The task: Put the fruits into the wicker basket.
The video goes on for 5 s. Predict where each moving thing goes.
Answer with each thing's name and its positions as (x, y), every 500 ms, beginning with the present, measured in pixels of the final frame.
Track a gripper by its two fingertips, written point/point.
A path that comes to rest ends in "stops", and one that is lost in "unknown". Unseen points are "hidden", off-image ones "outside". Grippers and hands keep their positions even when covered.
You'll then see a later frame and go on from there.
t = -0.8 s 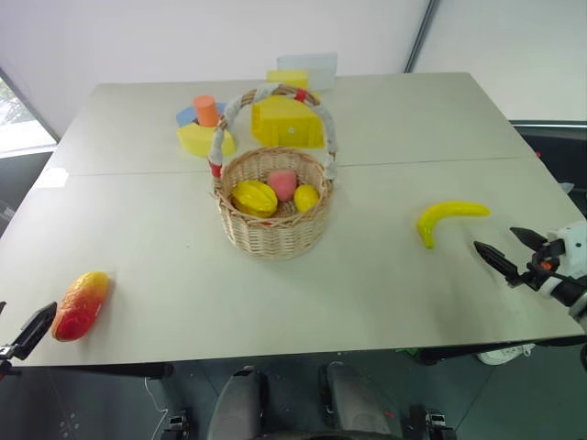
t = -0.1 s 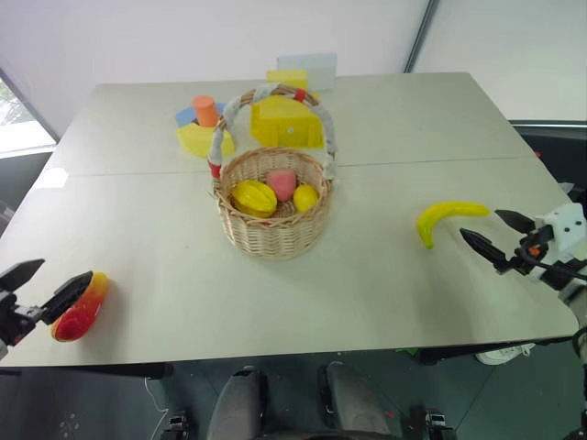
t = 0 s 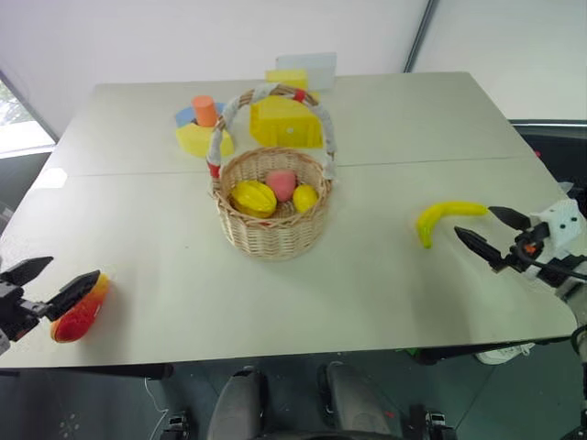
red and yellow mango: (81, 306) (81, 306) (81, 306) (73, 295) (237, 181) (298, 195) (299, 196) (292, 196) (287, 196) stops
yellow banana: (447, 215) (447, 215) (447, 215) (447, 215) (447, 215) (447, 215) (447, 215) (447, 215) (443, 212) (433, 199) (329, 185)
left gripper: (53, 257)/(100, 270) (49, 276)/(95, 286) (62, 300)/(105, 306) (61, 291)/(95, 296) (223, 172)/(254, 196) (278, 170)/(307, 196) (300, 173)/(325, 211) (295, 176)/(317, 221) (289, 187)/(309, 234) (264, 191)/(287, 232) (208, 191)/(235, 225)
right gripper: (454, 226)/(488, 207) (379, 269)/(393, 229) (321, 312)/(323, 255) (320, 306)/(324, 251) (335, 277)/(343, 230) (353, 261)/(372, 221) (408, 210)/(431, 194) (435, 212)/(452, 187) (437, 220)/(446, 195) (430, 201)/(435, 186) (331, 185)/(338, 166)

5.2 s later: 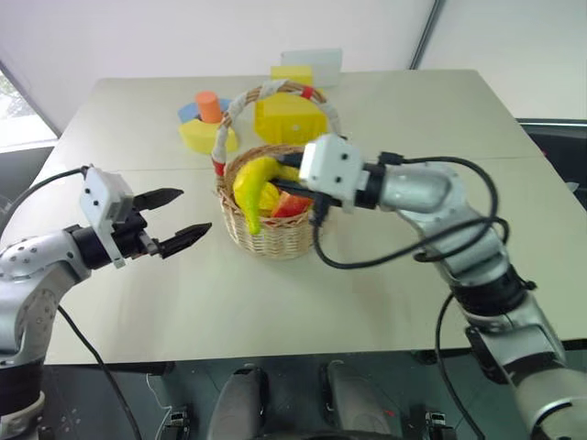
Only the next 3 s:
red and yellow mango: (287, 196) (287, 196) (293, 195) (293, 195) (338, 182) (464, 161) (471, 167)
yellow banana: (264, 181) (258, 192) (271, 185) (271, 185) (317, 174) (451, 148) (456, 156)
wicker basket: (274, 188) (274, 188) (274, 188) (274, 188) (319, 173) (452, 146) (455, 149)
yellow starfruit: (254, 198) (254, 198) (254, 198) (254, 198) (290, 185) (424, 151) (428, 151)
pink peach: (283, 184) (283, 184) (283, 184) (283, 184) (285, 178) hidden (460, 153)
yellow lemon: hidden hidden (306, 198) (306, 198) (318, 196) hidden hidden
left gripper: (183, 192)/(212, 224) (194, 193)/(223, 226) (208, 185)/(237, 219) (227, 187)/(254, 220) (233, 187)/(259, 222) (240, 183)/(267, 216) (232, 191)/(260, 219)
right gripper: (269, 181)/(275, 159) (260, 187)/(272, 133) (310, 187)/(332, 138) (319, 159)/(335, 150) (371, 150)/(383, 145) (506, 151)/(516, 145) (501, 157)/(513, 160)

